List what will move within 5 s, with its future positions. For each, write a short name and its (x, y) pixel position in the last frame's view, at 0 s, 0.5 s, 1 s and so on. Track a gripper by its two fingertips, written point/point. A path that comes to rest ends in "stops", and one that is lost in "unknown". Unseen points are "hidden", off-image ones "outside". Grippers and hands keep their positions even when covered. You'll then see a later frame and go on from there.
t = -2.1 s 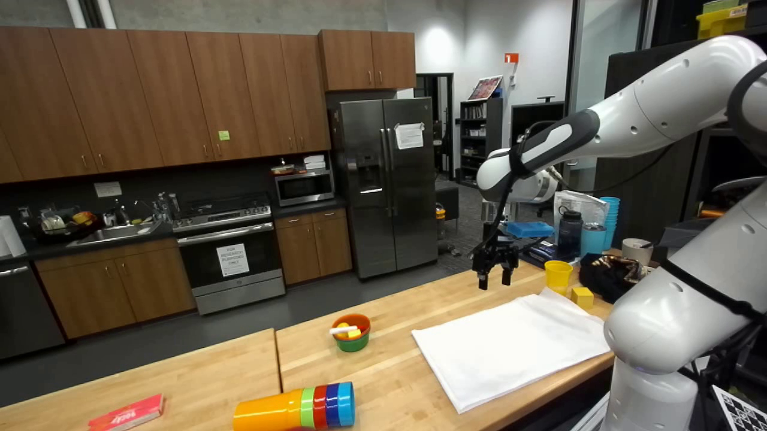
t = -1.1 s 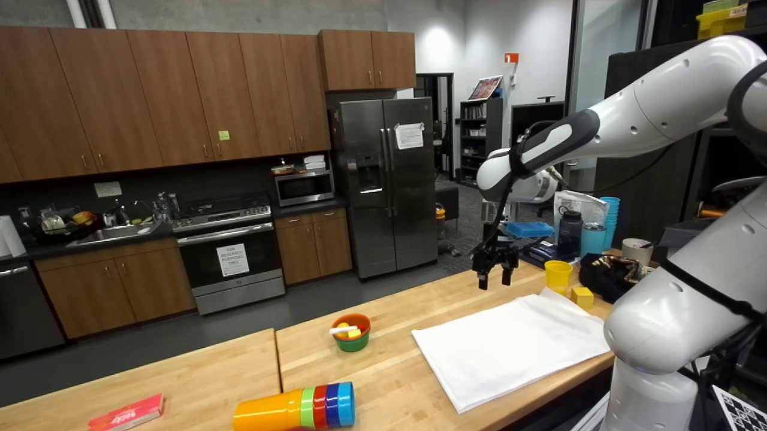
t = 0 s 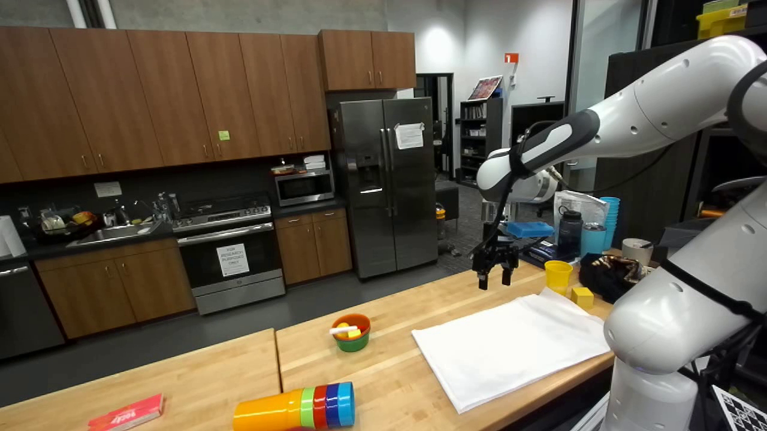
gripper: (504, 286)/(483, 290) (504, 286)/(483, 290) (504, 286)/(483, 290) (504, 286)/(483, 290) (507, 292)/(489, 296) (510, 301)/(496, 305) (510, 301)/(496, 305) (510, 301)/(495, 305) (503, 301)/(490, 308) (499, 306)/(478, 315) (505, 306)/(481, 312)

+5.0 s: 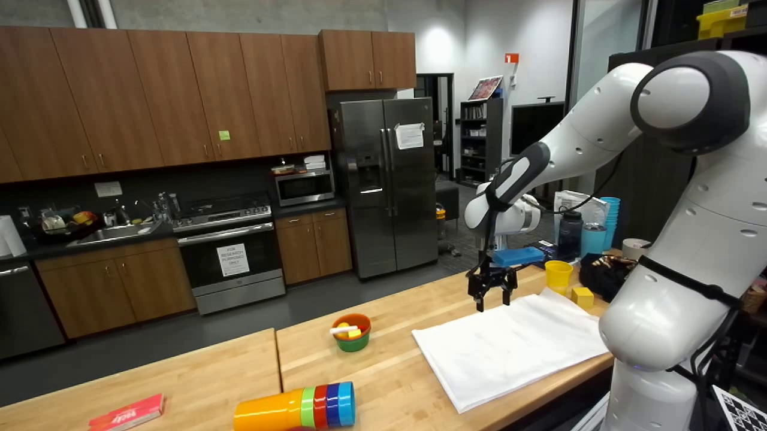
gripper: (505, 306)/(481, 312) (505, 306)/(481, 312) (515, 302)/(493, 311) (519, 294)/(505, 307) (518, 294)/(504, 307) (518, 294)/(504, 307) (523, 288)/(510, 303) (537, 276)/(530, 291) (537, 276)/(531, 291) (549, 264)/(542, 279) (566, 254)/(561, 269)

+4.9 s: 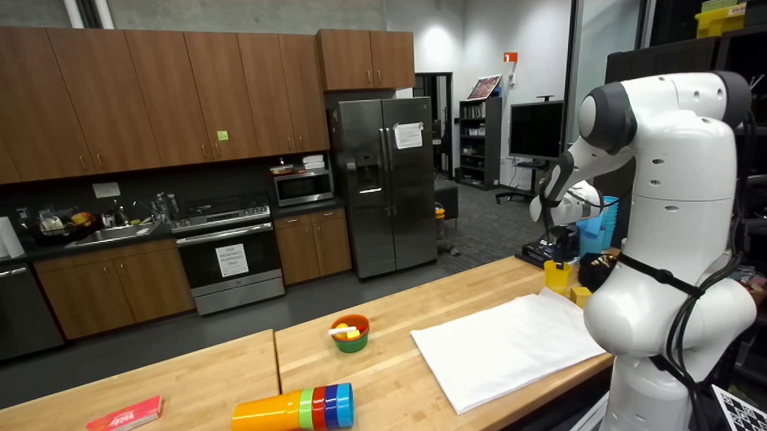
yellow plastic cup: (557, 278) (557, 278) (557, 278) (557, 278) (557, 278) (557, 278) (554, 273) (544, 259) (525, 251) (518, 246) (515, 246)
gripper: (566, 254)/(561, 269) (565, 256)/(559, 271) (560, 260)/(555, 275) (557, 267)/(553, 282) (559, 274)/(554, 288) (557, 279)/(554, 286) (551, 275)/(551, 276) (542, 259)/(542, 260) (524, 253)/(524, 254) (522, 247)/(522, 248) (522, 248)/(522, 249)

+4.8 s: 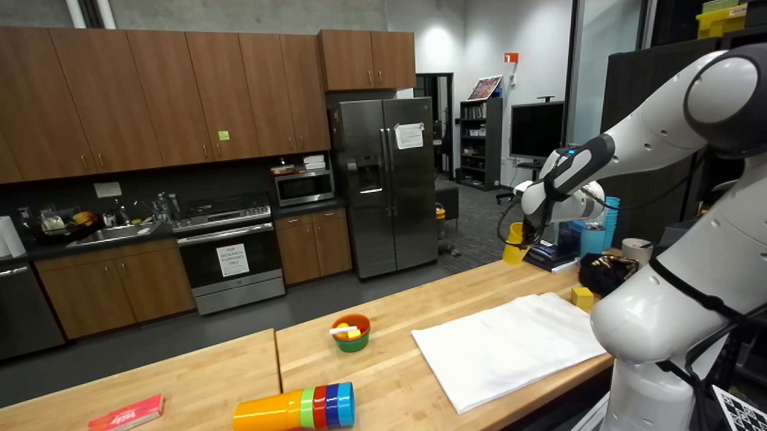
yellow plastic cup: (516, 244) (513, 250) (496, 258) (474, 258) (467, 265) (468, 279) (470, 293) (474, 301) (479, 309) (483, 315) (483, 315)
gripper: (522, 248)/(522, 249) (521, 249)/(522, 250) (504, 265)/(504, 265) (480, 258)/(481, 259) (471, 268)/(471, 269) (469, 280)/(470, 281) (473, 292)/(473, 293) (489, 307)/(490, 308) (487, 305)/(489, 306) (484, 301)/(490, 308) (483, 300)/(491, 309)

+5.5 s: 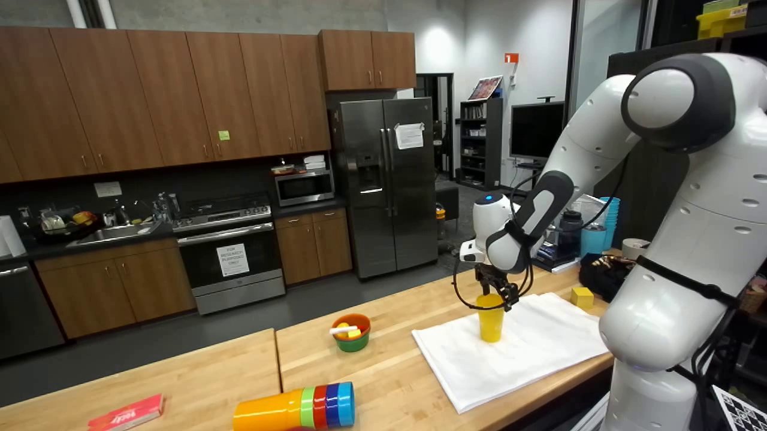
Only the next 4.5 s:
gripper: (487, 295)/(506, 310) (494, 291)/(522, 301) (514, 264)/(539, 275) (517, 263)/(533, 276) (517, 263)/(532, 277) (526, 273)/(537, 286) (552, 292)/(554, 304) (569, 282)/(565, 293) (575, 273)/(570, 284) (574, 273)/(569, 284)

